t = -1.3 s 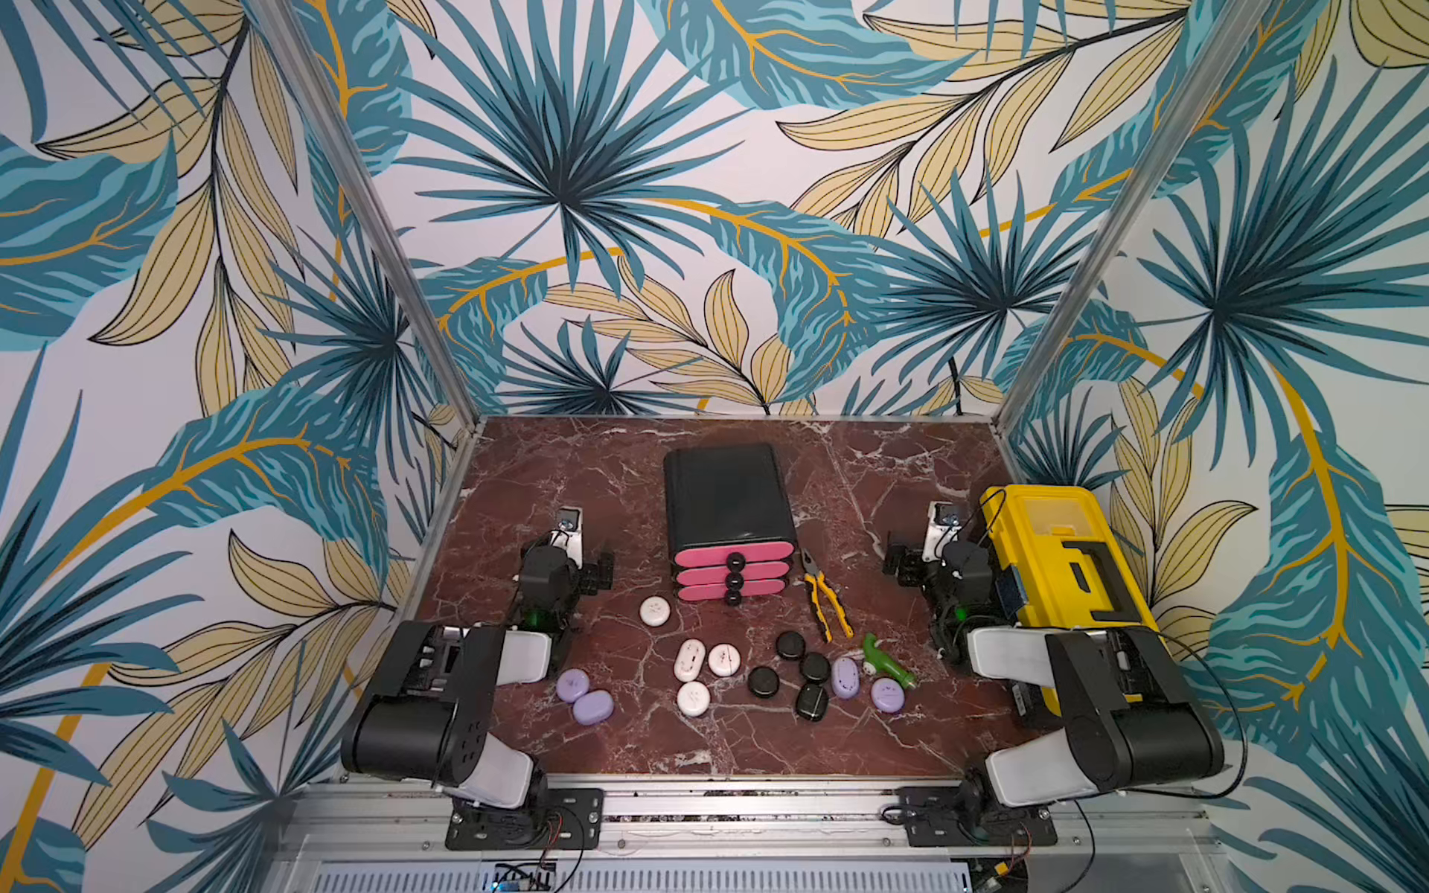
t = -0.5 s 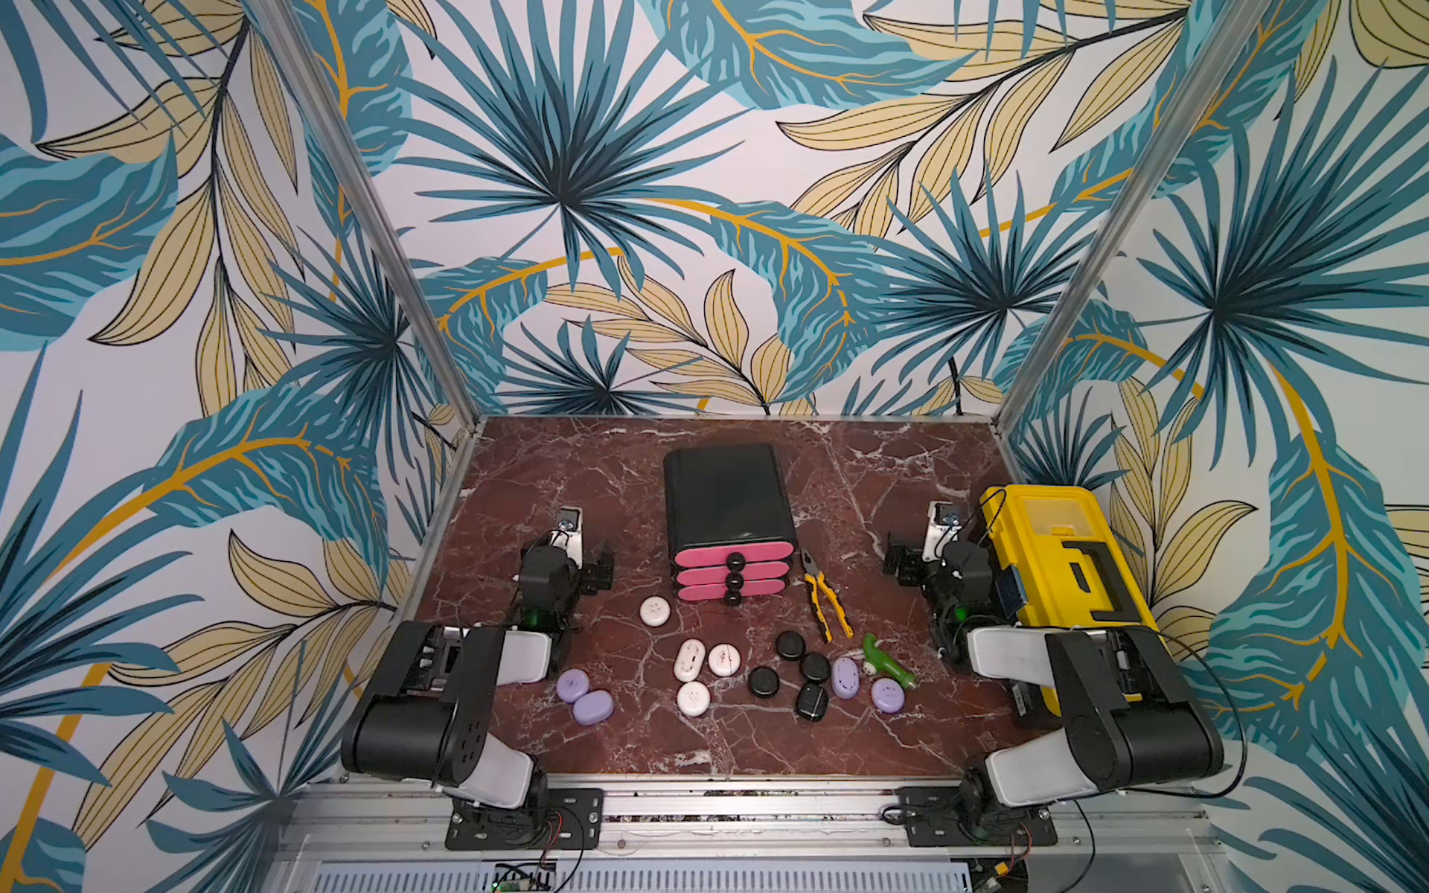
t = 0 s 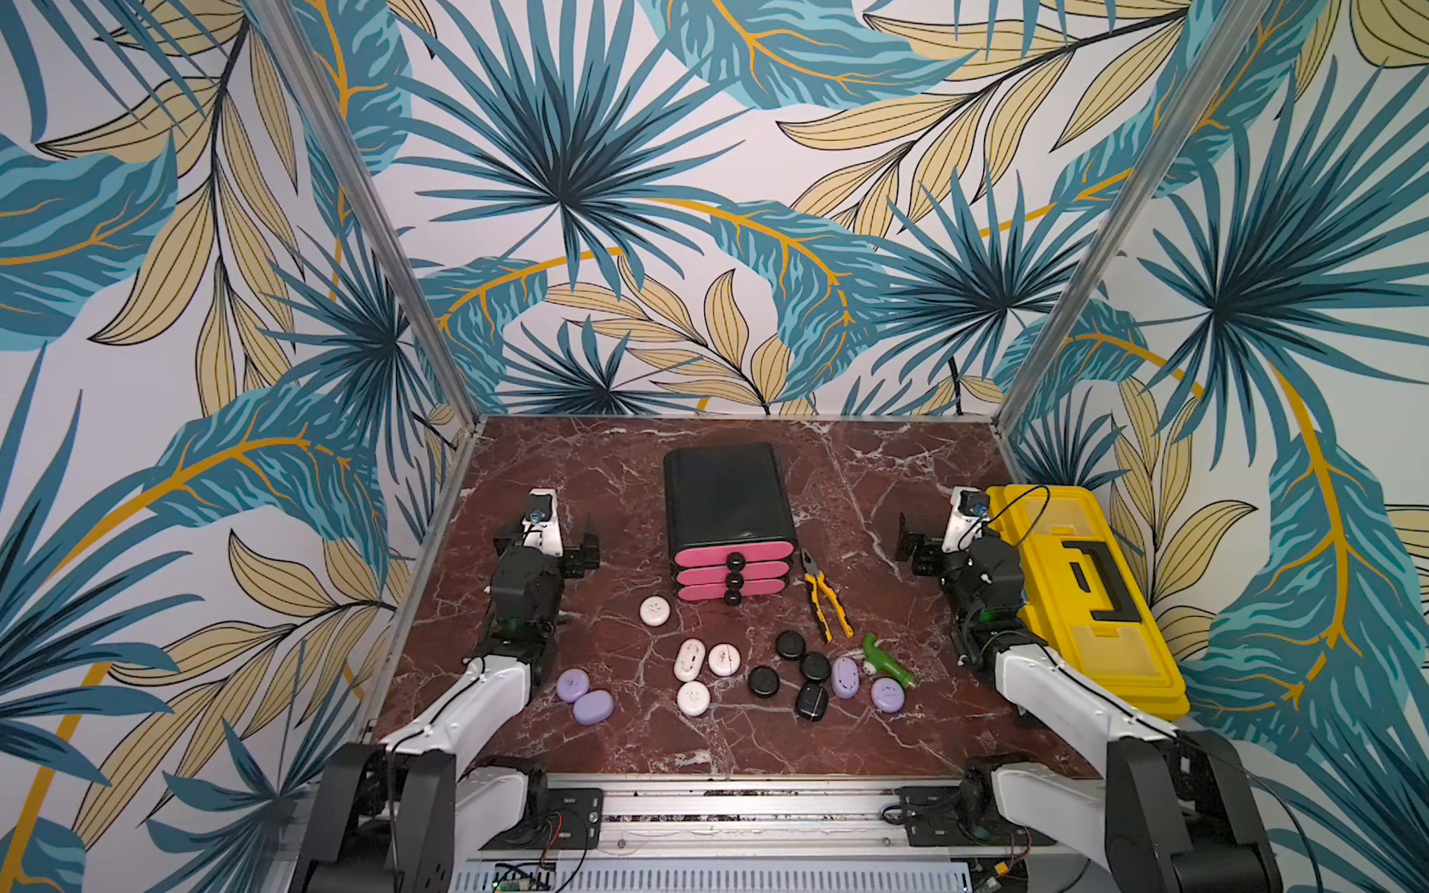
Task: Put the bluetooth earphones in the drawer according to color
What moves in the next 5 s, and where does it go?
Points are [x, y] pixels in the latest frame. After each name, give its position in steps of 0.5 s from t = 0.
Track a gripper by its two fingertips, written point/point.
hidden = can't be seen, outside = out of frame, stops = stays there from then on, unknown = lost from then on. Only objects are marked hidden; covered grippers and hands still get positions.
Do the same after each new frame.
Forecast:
black drawer cabinet: [728, 516] [728, 516] [728, 516] [726, 513] [716, 497] [705, 481] stops
pink drawer: [730, 527] [730, 527] [730, 527] [729, 523] [722, 503] [716, 484] [716, 480] [717, 480] [720, 483] [730, 496] [745, 515]
left gripper: [505, 538]/[592, 542] [545, 539]/[610, 546] [586, 540]/[628, 550] [621, 537]/[645, 552] [634, 524]/[656, 541] [647, 510]/[668, 531] [656, 506]/[675, 531] [664, 505]/[682, 534] stops
right gripper: [904, 529]/[987, 529] [860, 543]/[918, 534] [815, 558]/[848, 539] [779, 564]/[792, 538] [776, 540]/[787, 513] [773, 516]/[782, 489] [759, 513]/[765, 490] [746, 517]/[748, 497] [744, 523]/[747, 506] [754, 539]/[756, 525] [770, 557]/[772, 544]

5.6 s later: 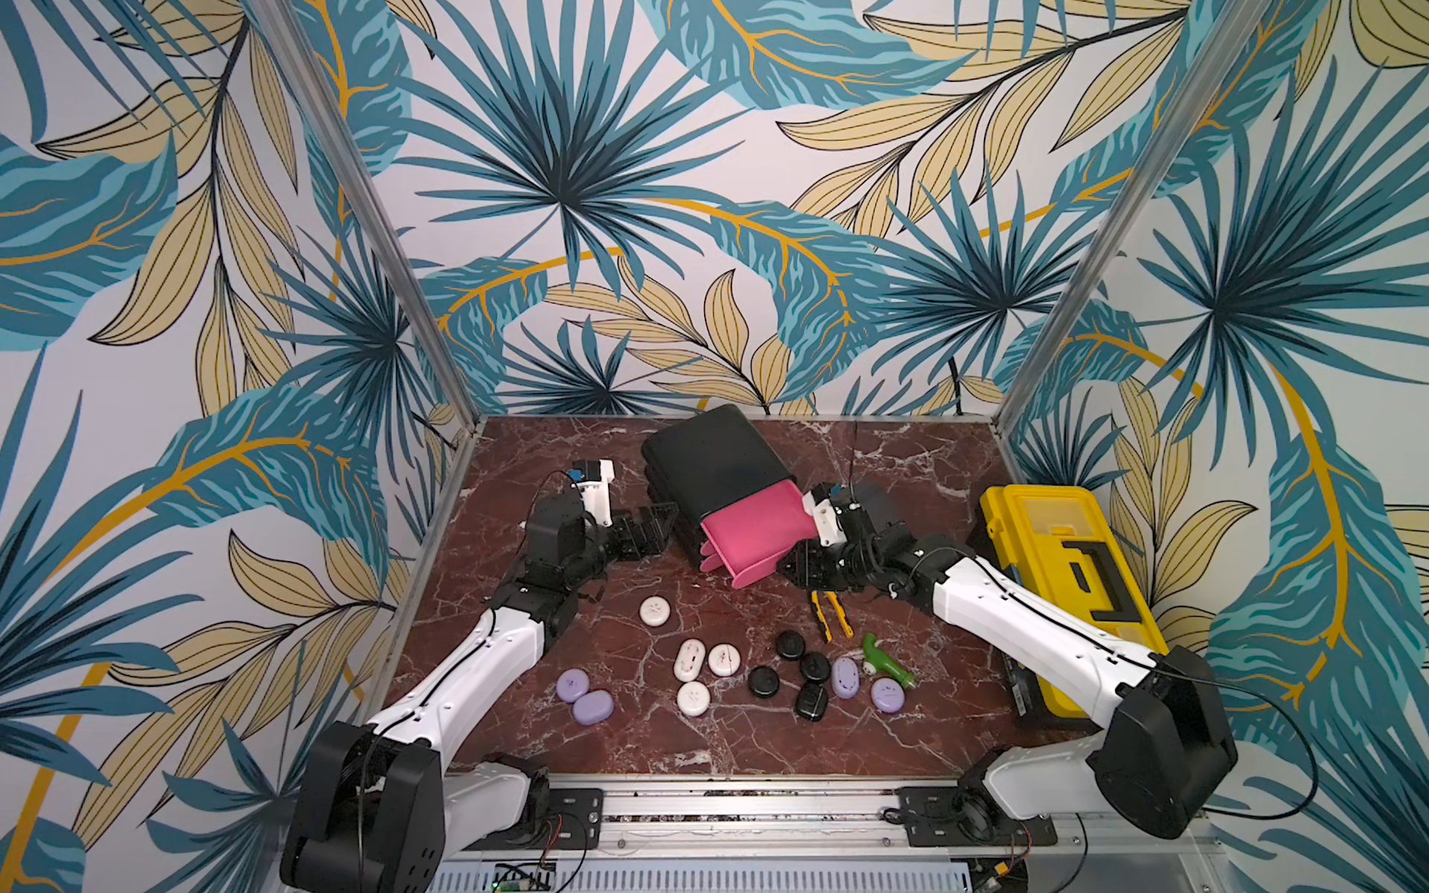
left gripper: [656, 507]/[676, 534] [655, 530]/[673, 558] [653, 553]/[669, 582] [640, 580]/[657, 609] [621, 609]/[639, 639] [601, 638]/[622, 665] [580, 667]/[607, 675] [559, 697]/[592, 684] [551, 719]/[587, 692] [565, 728]/[610, 701] [574, 728]/[621, 701]
right gripper: [782, 569]/[784, 556] [786, 573]/[788, 554] [791, 577]/[793, 552] [804, 606]/[807, 578] [822, 651]/[826, 621] [837, 687]/[843, 657] [837, 684]/[849, 662] [837, 681]/[856, 667] [842, 650]/[864, 643] [833, 560]/[849, 545] [790, 531]/[811, 525]

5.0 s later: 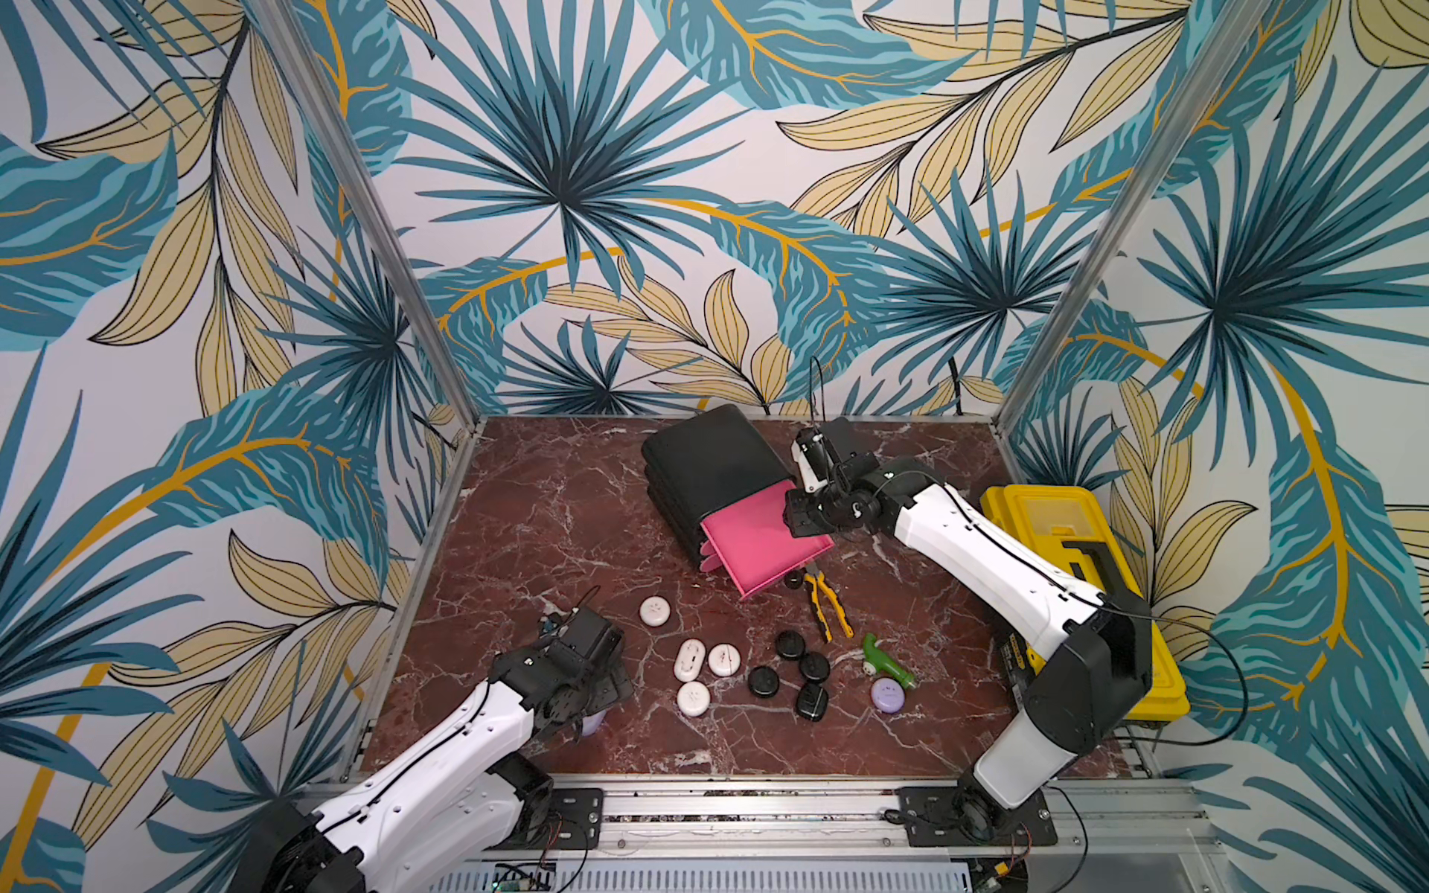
oval purple earphone case: [592, 717] [592, 719] [590, 718] [587, 717] [608, 713] [634, 684] [676, 634] [729, 605] [764, 604] [784, 605] [784, 605]
left gripper: [574, 728]/[621, 701] [574, 726]/[619, 705] [571, 726]/[616, 708] [567, 726]/[614, 710] [589, 716]/[630, 702] [615, 685]/[654, 672] [652, 621]/[693, 607] [696, 556]/[740, 538] [674, 577]/[710, 558] [632, 623]/[667, 599] [602, 659]/[647, 627]
right gripper: [790, 531]/[811, 525] [778, 531]/[802, 525] [777, 524]/[798, 510] [777, 516]/[795, 493] [807, 548]/[817, 521] [834, 584]/[839, 551] [850, 616]/[854, 580] [859, 643]/[864, 608] [857, 659]/[864, 623] [855, 669]/[866, 636] [855, 682]/[889, 678]

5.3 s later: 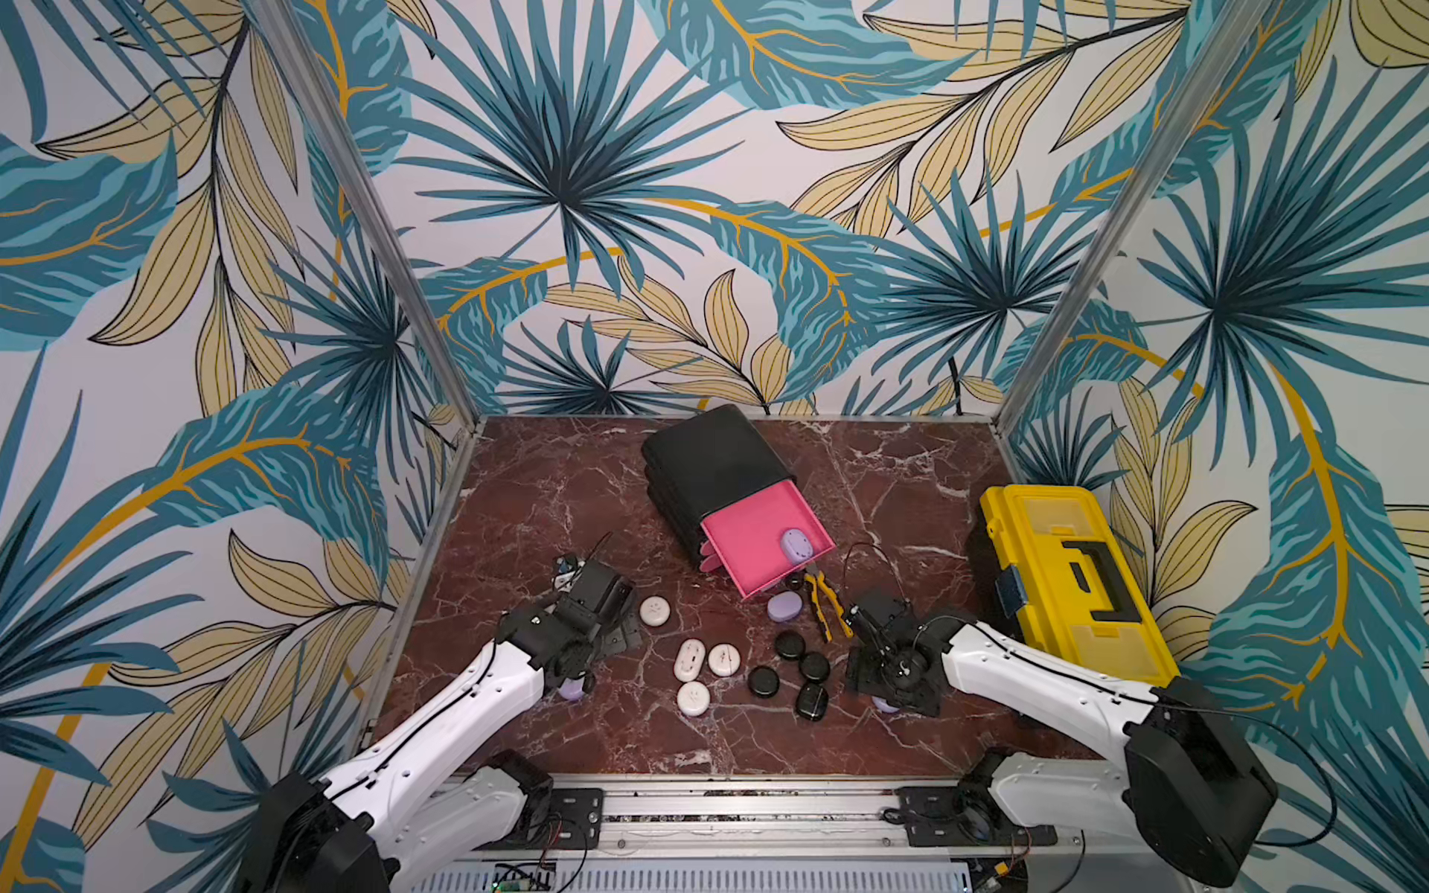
round purple earphone case: [886, 697] [883, 693] [873, 692] [863, 692] [856, 689] [852, 670] hidden hidden [759, 569] stops
left gripper: [585, 679]/[636, 643] [577, 684]/[629, 651] [573, 688]/[624, 654] [569, 690]/[621, 656] [566, 692]/[619, 656] [563, 694]/[615, 658] [562, 698]/[612, 663] [561, 703]/[609, 670] stops
right gripper: [855, 690]/[904, 705] [849, 688]/[900, 704] [845, 687]/[894, 700] [841, 685]/[887, 696] [836, 685]/[877, 693] [832, 669]/[872, 674] [799, 621]/[838, 624] [759, 567]/[796, 567] [738, 545]/[783, 543] [744, 539]/[789, 537] [757, 547]/[788, 532]

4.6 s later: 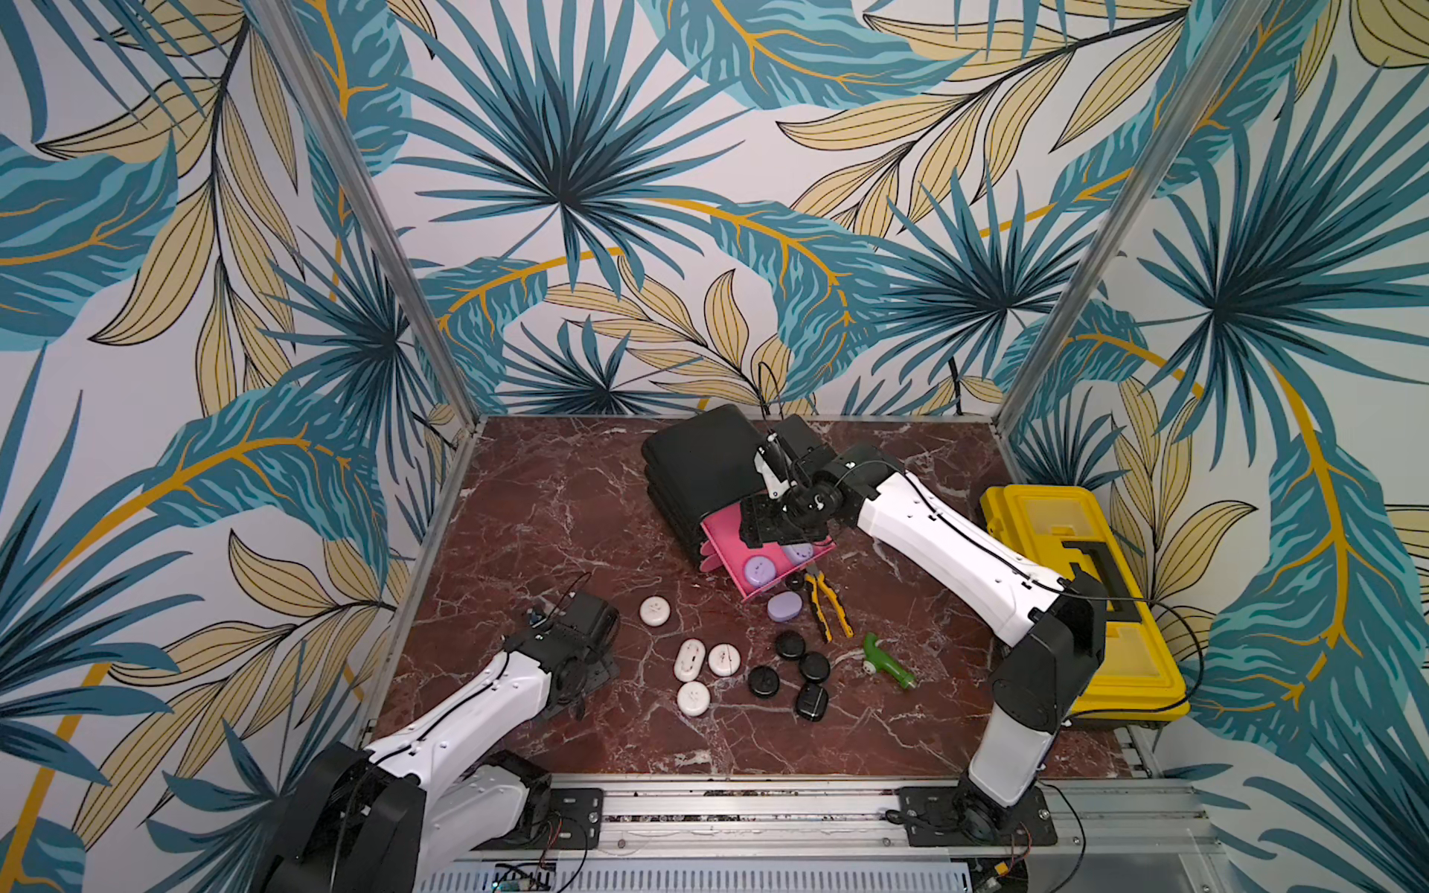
round purple earphone case: hidden hidden [572, 685] [589, 684] [605, 688] [613, 694] [622, 695] [636, 707] [641, 712] hidden hidden
left gripper: [563, 705]/[607, 676] [555, 701]/[601, 675] [551, 697]/[600, 674] [564, 697]/[611, 672] [576, 698]/[624, 672] [585, 701]/[634, 675] [594, 701]/[643, 678] [602, 707]/[650, 686] [606, 718]/[656, 698] [611, 726]/[659, 709] [627, 714]/[669, 700]
right gripper: [746, 538]/[790, 536] [760, 549]/[787, 531] [769, 555]/[787, 529] [773, 556]/[791, 529] [781, 560]/[796, 530] [791, 566]/[800, 532] [796, 577]/[804, 544] [808, 616]/[814, 583] [813, 632]/[817, 598] stops

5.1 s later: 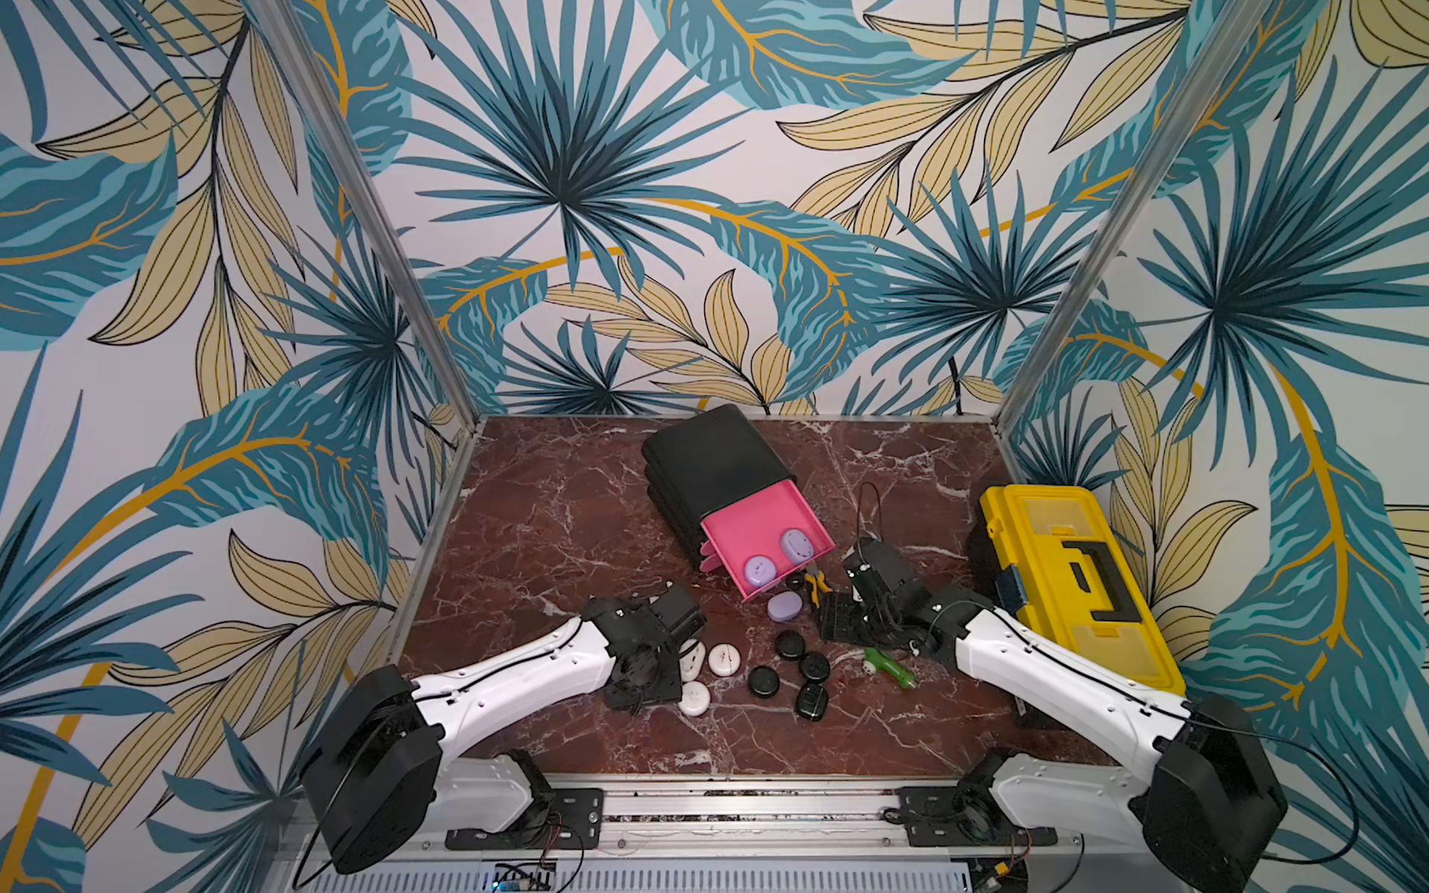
pink drawer: [766, 538] [766, 538] [766, 538] [763, 536] [752, 530] [741, 522] stops
oval purple earphone case: [797, 545] [797, 545] [797, 545] [794, 543] [780, 538] [768, 531] stops
round purple earphone case: [759, 569] [759, 569] [759, 569] [755, 567] [742, 559] [728, 551] stops
left gripper: [632, 710]/[672, 697] [674, 623]/[712, 612] [735, 556]/[770, 549] [729, 535]/[767, 528] [725, 524]/[763, 516] [718, 515]/[757, 506] [706, 508]/[757, 495] [682, 532]/[723, 512] [659, 557]/[687, 530] [647, 558]/[676, 529] [646, 558]/[675, 529]
right gripper: [822, 636]/[828, 603] [849, 621]/[855, 589] [837, 607]/[849, 580] [849, 597]/[860, 570] [850, 592]/[861, 563] [820, 604]/[831, 575] [801, 616]/[809, 586] [783, 628]/[789, 595] [772, 633]/[782, 602] stops

